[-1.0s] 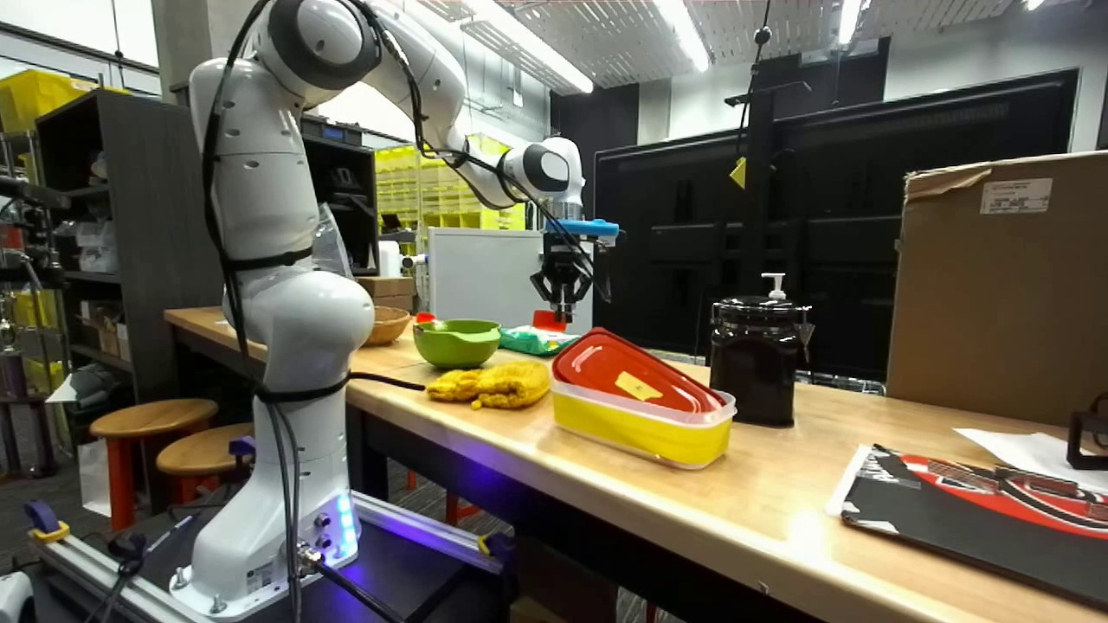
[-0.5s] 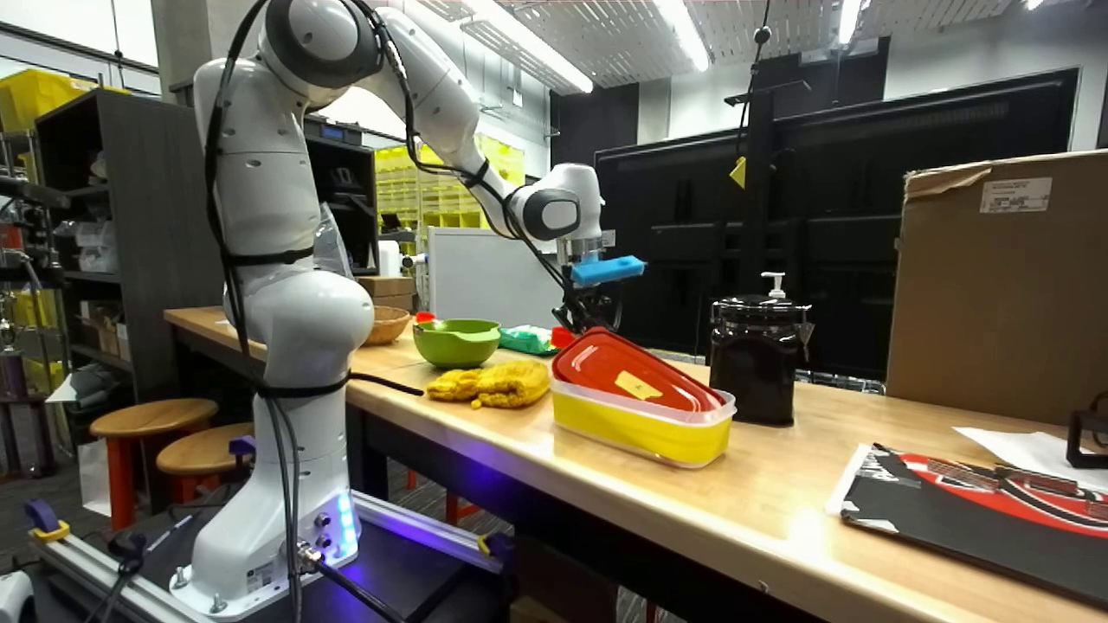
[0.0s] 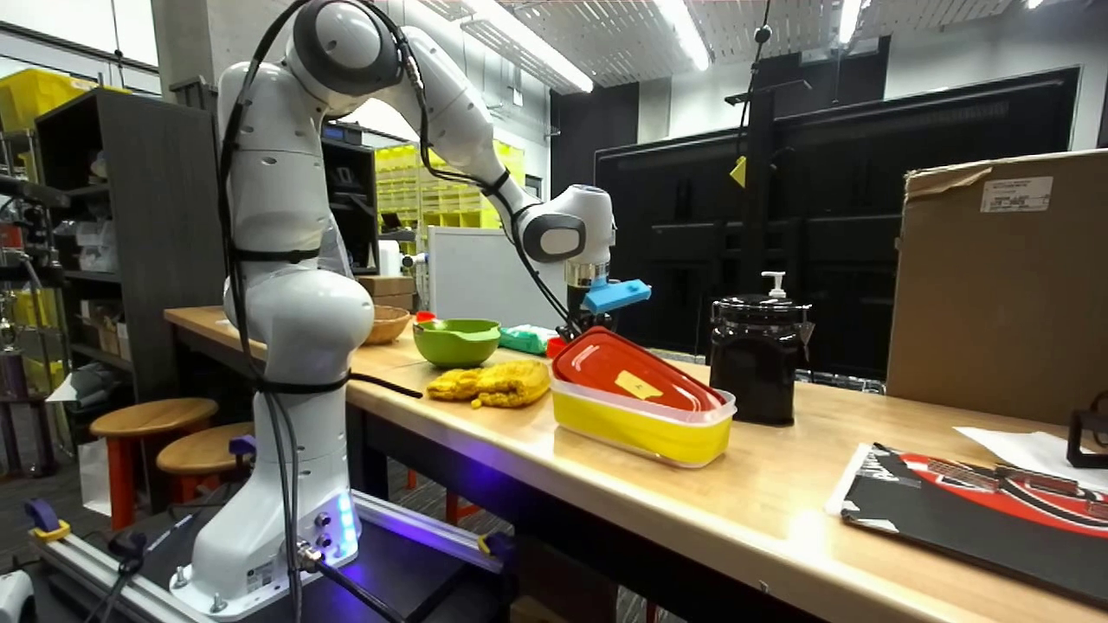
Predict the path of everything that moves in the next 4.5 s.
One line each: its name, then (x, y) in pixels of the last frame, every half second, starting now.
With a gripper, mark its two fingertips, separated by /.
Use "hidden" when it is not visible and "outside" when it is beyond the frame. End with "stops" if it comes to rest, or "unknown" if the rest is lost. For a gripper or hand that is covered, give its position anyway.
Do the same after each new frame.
gripper: (585, 362)/(580, 364) (595, 369)/(589, 371) (608, 363)/(586, 371) (601, 344)/(569, 349) (572, 303)/(538, 304) (529, 281)/(500, 279) (510, 271)/(481, 268) (529, 268)/(495, 265) (592, 262)/(552, 261) (625, 259)/(585, 257)

